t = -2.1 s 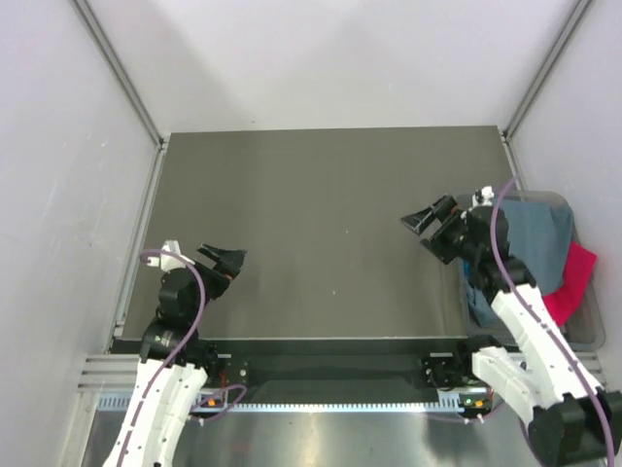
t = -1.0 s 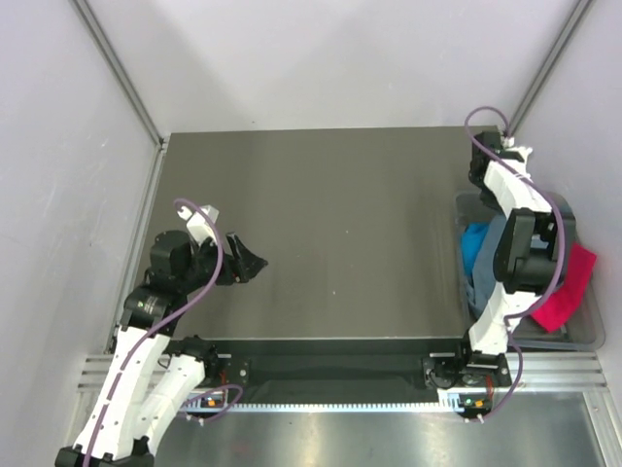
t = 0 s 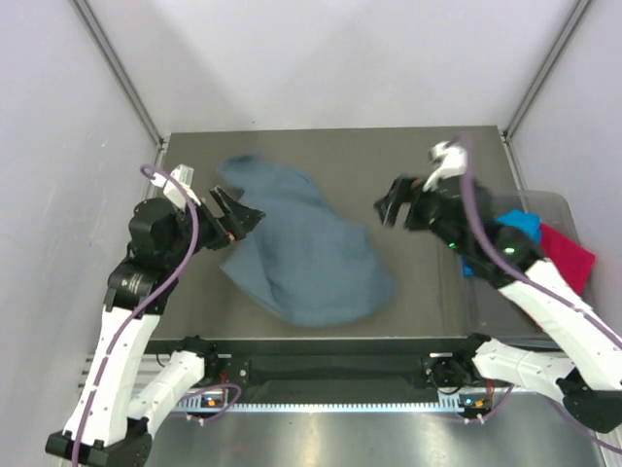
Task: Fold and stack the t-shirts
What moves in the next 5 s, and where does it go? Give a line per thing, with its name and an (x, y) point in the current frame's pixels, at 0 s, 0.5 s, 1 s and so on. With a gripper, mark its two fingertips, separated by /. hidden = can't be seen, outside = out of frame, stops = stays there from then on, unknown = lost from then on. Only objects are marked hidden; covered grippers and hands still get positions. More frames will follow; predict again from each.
grey-blue t-shirt: (303, 249) (303, 270) (303, 270) (303, 268) (252, 173) (230, 158) (284, 244) (297, 253) (296, 253) (294, 253) (289, 244)
robot's left gripper: (241, 223)/(264, 212) (244, 302)/(264, 284) (243, 329)/(260, 308) (255, 310)/(255, 310) (205, 127)/(205, 127) (146, 91)/(146, 91) (351, 284)/(351, 284) (339, 268)/(364, 268) (223, 244)/(248, 225) (235, 228)/(245, 223) (237, 194)/(237, 194)
robot's right gripper: (378, 201)/(412, 201) (362, 300)/(389, 296) (396, 321)/(417, 323) (395, 321)/(397, 322) (335, 131)/(335, 131) (342, 72)/(342, 72) (420, 199)/(421, 199) (415, 163)/(435, 166) (390, 242)/(414, 245) (395, 253)/(411, 255) (403, 207)/(404, 207)

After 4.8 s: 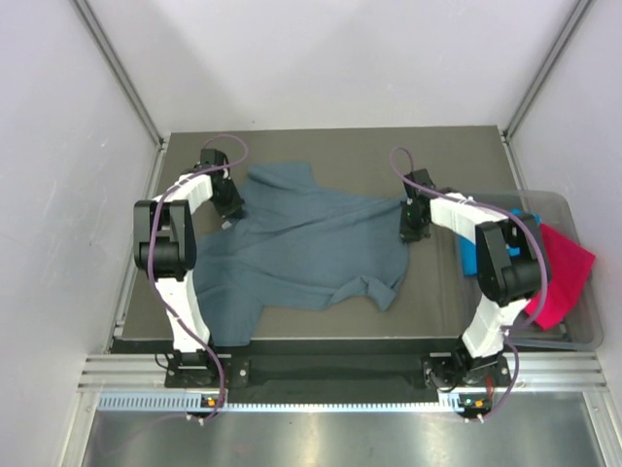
grey-blue t-shirt: (294, 253) (283, 231) (283, 231) (283, 231) (283, 231) (283, 231) (283, 231) (285, 231) (285, 230) (286, 230) (302, 193)
robot's left gripper: (243, 216)/(243, 216) (213, 176)/(230, 166) (249, 260)/(267, 248) (233, 284)/(251, 269) (202, 271)/(223, 248) (193, 303)/(201, 285) (200, 326)/(207, 307) (208, 314)/(208, 314) (206, 301)/(206, 301) (210, 292)/(210, 292) (177, 156)/(177, 156)
robot's right gripper: (406, 240)/(406, 240) (395, 178)/(413, 178) (383, 228)/(405, 230) (374, 241)/(386, 242) (387, 250)/(408, 254) (379, 255)/(394, 258) (370, 261)/(386, 263) (378, 266)/(393, 269) (387, 268)/(402, 268) (380, 265)/(387, 264) (392, 222)/(392, 222)

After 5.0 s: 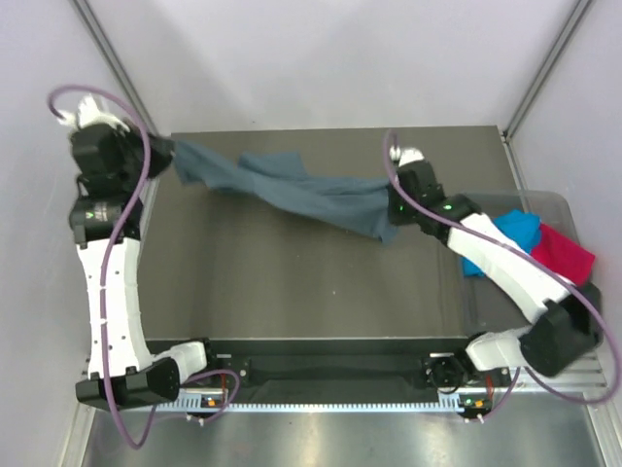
grey-blue t-shirt: (303, 190) (242, 173) (234, 249) (296, 246) (310, 228) (315, 223) (314, 225) (314, 225) (314, 225) (310, 228) (296, 242)
robot's left gripper: (173, 142)/(173, 142) (46, 84)/(46, 84) (136, 14)/(136, 14) (226, 139)/(226, 139) (243, 106)/(243, 106) (235, 114)/(250, 107) (197, 173)/(219, 159) (190, 278)/(206, 259) (191, 293)/(203, 277) (194, 290)/(194, 290) (183, 310)/(183, 310)
robot's right gripper: (391, 213)/(391, 213) (448, 190)/(448, 190) (390, 168)/(390, 168) (396, 183)/(396, 183) (422, 173)/(423, 173) (423, 168)/(426, 168) (416, 167)/(438, 167) (359, 248)/(379, 247) (377, 267)/(397, 269) (385, 277)/(404, 279) (375, 283)/(391, 285)

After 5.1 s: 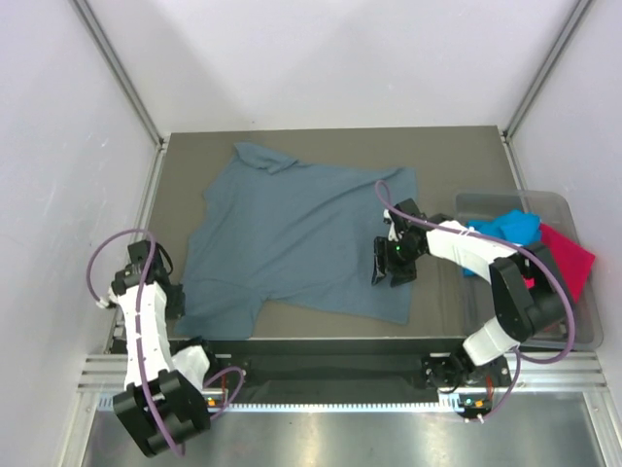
grey-blue t-shirt: (294, 244) (286, 249) (286, 249) (286, 249) (295, 235) (297, 231) (297, 231) (297, 231) (297, 231) (297, 231) (285, 238)
robot's left gripper: (180, 314)/(180, 314) (164, 323)/(169, 296) (231, 207)/(239, 196) (257, 178)/(263, 171) (271, 155)/(275, 148) (278, 112)/(283, 106) (241, 148)/(253, 141) (186, 210)/(201, 200) (187, 220)/(197, 213) (191, 220)/(191, 220) (171, 249)/(171, 249)
robot's right gripper: (374, 283)/(390, 284) (368, 248)/(386, 251) (375, 179)/(385, 183) (377, 178)/(382, 180) (378, 186)/(383, 188) (378, 187)/(384, 189) (375, 205)/(389, 207) (380, 232)/(399, 233) (384, 278)/(402, 280) (381, 304)/(394, 305) (384, 309)/(384, 309)

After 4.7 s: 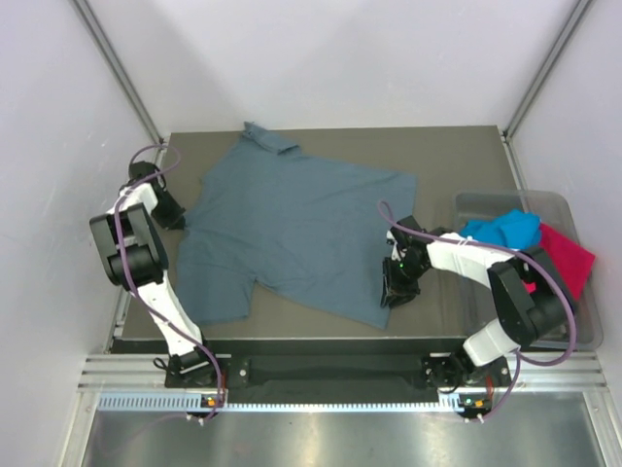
grey-blue t-shirt: (294, 231) (276, 244) (277, 246) (277, 246) (277, 246) (278, 245) (279, 244) stops
robot's left gripper: (183, 227)/(183, 227) (160, 264)/(160, 264) (172, 209)/(186, 195) (247, 184)/(253, 173) (247, 177)/(251, 168) (256, 158)/(256, 158) (271, 151)/(272, 150) (260, 143)/(266, 139) (219, 169)/(231, 159) (186, 167)/(197, 159) (198, 173)/(210, 165)
robot's right gripper: (383, 305)/(389, 306) (389, 316)/(389, 316) (370, 238)/(393, 240) (364, 213)/(386, 217) (383, 216)/(406, 222) (383, 216)/(406, 223) (385, 233)/(410, 240) (382, 219)/(407, 225) (381, 202)/(402, 207) (381, 178)/(391, 180) (378, 178)/(390, 181)

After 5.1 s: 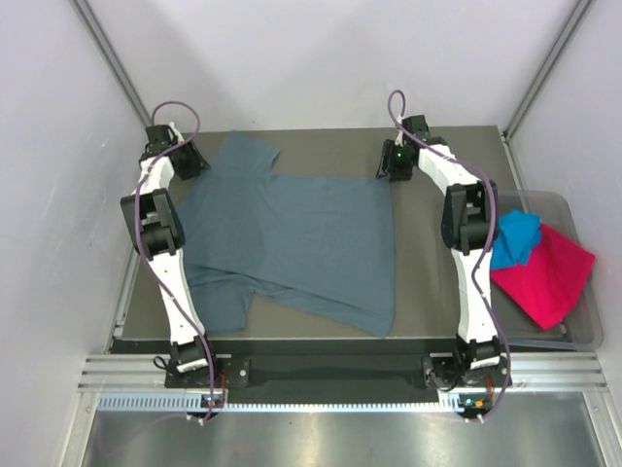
grey-blue t-shirt: (276, 240) (276, 240) (281, 232) (286, 227) stops
robot's left gripper: (200, 173)/(209, 167) (207, 168)/(207, 168) (214, 154)/(214, 154) (215, 149)/(220, 142) (188, 189)/(200, 179) (189, 269)/(196, 259) (176, 306)/(186, 286) (185, 309)/(189, 299) (185, 319)/(190, 303) (189, 306)/(189, 306) (199, 294)/(199, 294)
robot's right gripper: (378, 178)/(389, 180) (383, 179)/(386, 179) (397, 170)/(397, 170) (404, 156)/(408, 158) (408, 163)/(430, 169) (348, 222)/(373, 224) (334, 244)/(356, 246) (331, 249)/(351, 252) (332, 253)/(352, 257) (353, 272)/(374, 277) (391, 287)/(409, 293)

